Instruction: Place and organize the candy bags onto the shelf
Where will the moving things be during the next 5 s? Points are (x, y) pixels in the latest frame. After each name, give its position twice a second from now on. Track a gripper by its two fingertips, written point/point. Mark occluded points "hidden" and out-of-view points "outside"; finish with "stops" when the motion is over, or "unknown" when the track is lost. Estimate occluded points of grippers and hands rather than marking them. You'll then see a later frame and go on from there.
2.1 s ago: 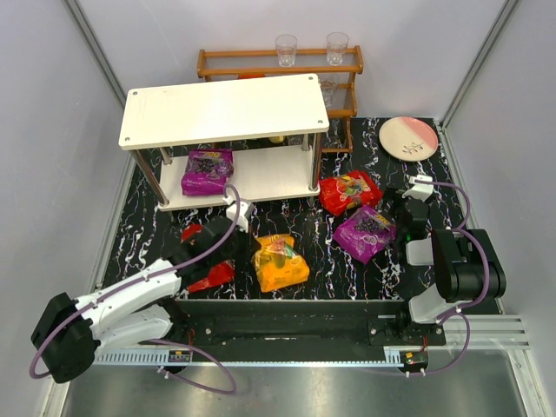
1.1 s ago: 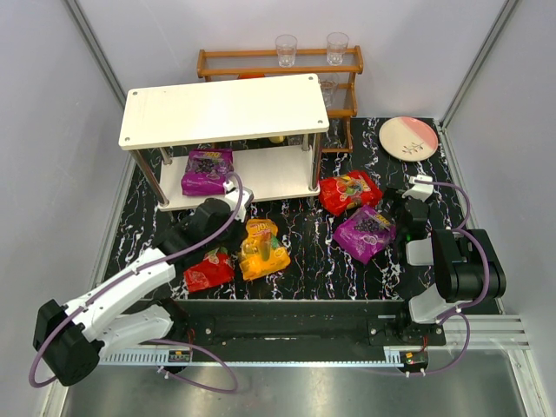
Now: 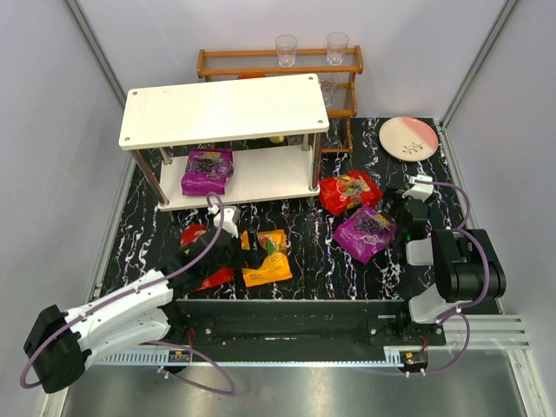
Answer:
orange candy bag: (266, 258) (271, 256) (270, 255) (265, 253) (265, 249) (275, 249) (284, 249) stops
robot's left gripper: (241, 249)/(266, 252) (253, 254)/(276, 255) (268, 250)/(268, 250) (262, 255)/(262, 255) (261, 247)/(261, 247) (268, 239)/(268, 239) (276, 236)/(291, 245) (265, 224)/(287, 237) (258, 225)/(281, 237) (254, 227)/(278, 238) (249, 227)/(273, 236)

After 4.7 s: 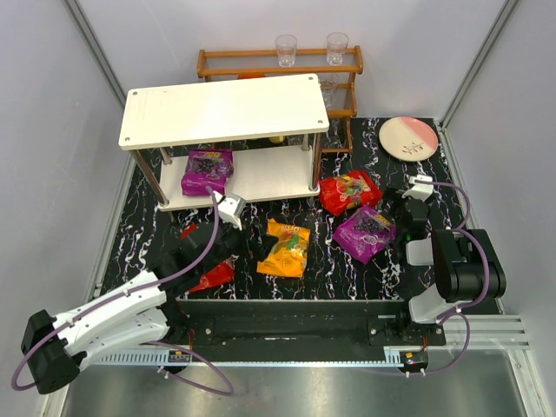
robot's left gripper: (252, 227)/(276, 237) (249, 227)/(273, 236) (249, 227)/(273, 236) (248, 227)/(272, 236) (237, 230)/(263, 237) (231, 236)/(257, 241) (245, 240)/(271, 244) (250, 243)/(274, 248) (246, 243)/(271, 248) (243, 233)/(269, 237) (242, 233)/(268, 236)
robot's right gripper: (386, 190)/(414, 196) (386, 190)/(414, 196) (386, 190)/(414, 196) (386, 190)/(414, 196) (386, 190)/(414, 196) (386, 190)/(414, 196) (387, 190)/(414, 196) (387, 190)/(414, 196) (409, 159)/(435, 175) (379, 206)/(396, 228) (370, 238)/(384, 263)

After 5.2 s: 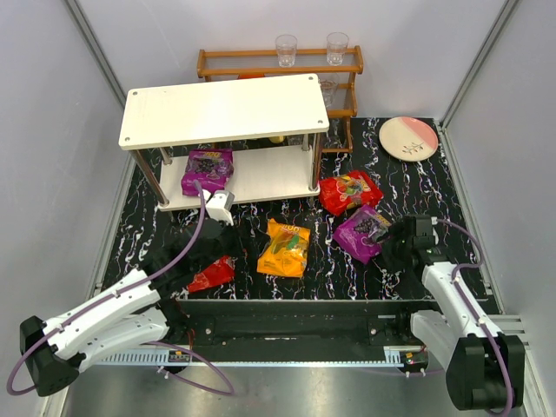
purple candy bag: (365, 234) (387, 214) (350, 90) (234, 103) (208, 107) (196, 107) (194, 107) (188, 106) (189, 106) (189, 106) (184, 104)
robot's left gripper: (242, 233)/(267, 236) (239, 232)/(265, 235) (234, 234)/(259, 237) (228, 239)/(253, 241) (226, 243)/(250, 243) (227, 243)/(250, 243) (227, 243)/(251, 243) (224, 243)/(248, 243) stops
robot's right gripper: (368, 241)/(378, 259) (394, 207)/(394, 207) (361, 83)/(361, 83) (240, 105)/(240, 105) (217, 114)/(217, 114) (212, 113)/(228, 110) (215, 104)/(240, 108) (216, 106)/(241, 110) (229, 79)/(229, 79) (229, 105)/(229, 105) (213, 102)/(213, 102)

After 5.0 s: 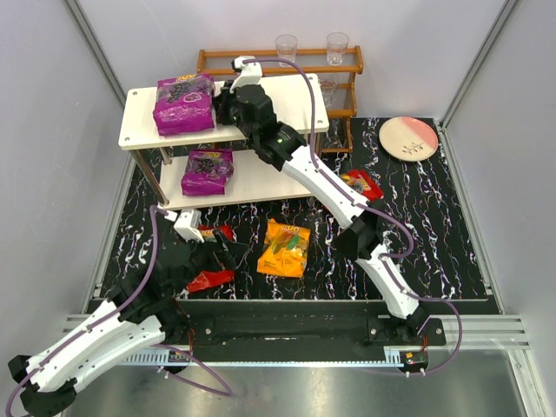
purple candy bag: (184, 104) (173, 107) stops
purple candy bag: (208, 172) (208, 172) (208, 172) (208, 172) (208, 172) (208, 172) (208, 172) (209, 173) (223, 178) (243, 165) (254, 134)
robot's left gripper: (223, 245)/(246, 245) (219, 246)/(243, 247) (219, 246)/(242, 246) (207, 245)/(232, 241) (182, 239)/(205, 231) (175, 241)/(198, 233) stops
robot's right gripper: (213, 102)/(213, 102) (202, 102)/(202, 102) (200, 103)/(200, 103) (236, 140)/(261, 133) (247, 225)/(270, 218) (224, 196)/(243, 197) (213, 179)/(232, 184) (210, 172)/(229, 179) (234, 192)/(234, 192) (260, 237)/(260, 237) (261, 125)/(261, 125)

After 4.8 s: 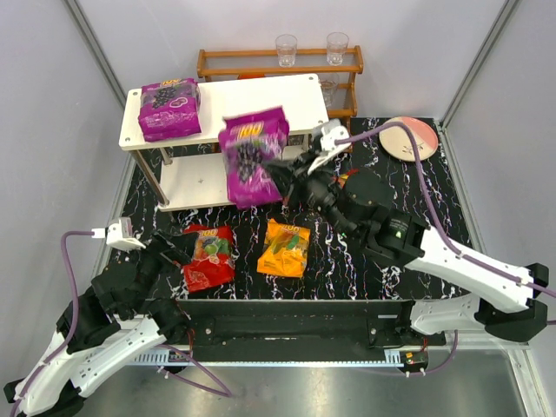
purple candy bag: (254, 157) (255, 106) (241, 99) (232, 102) (234, 102) (234, 102) (232, 102) (228, 102) stops
robot's right gripper: (266, 162)/(266, 162) (266, 94)/(266, 94) (237, 97)/(237, 97) (227, 97)/(254, 96) (271, 85)/(298, 89) (282, 89)/(282, 89) (262, 103)/(262, 103) (257, 98)/(257, 98) (252, 97)/(252, 97) (260, 101)/(268, 99) (301, 138)/(321, 134)

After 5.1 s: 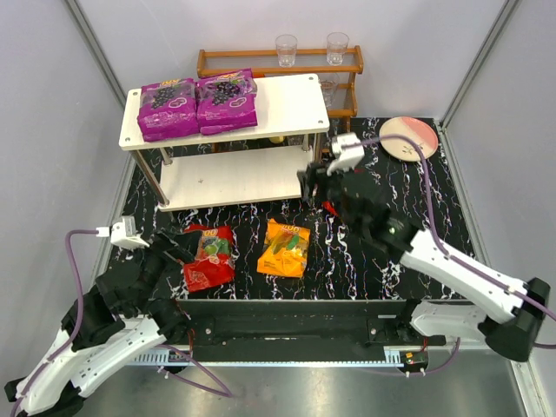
orange candy bag: (285, 249) (285, 249) (288, 246) (302, 226) (318, 144) (313, 97) (295, 91) (288, 90) stops
robot's right gripper: (300, 172)/(322, 167) (303, 242)/(330, 244) (289, 241)/(313, 247) (304, 235)/(304, 235) (331, 145)/(331, 145) (327, 89)/(327, 89) (302, 84)/(302, 84) (297, 82)/(297, 82) (292, 82)/(299, 86) (302, 73)/(316, 80) (337, 66)/(337, 66)

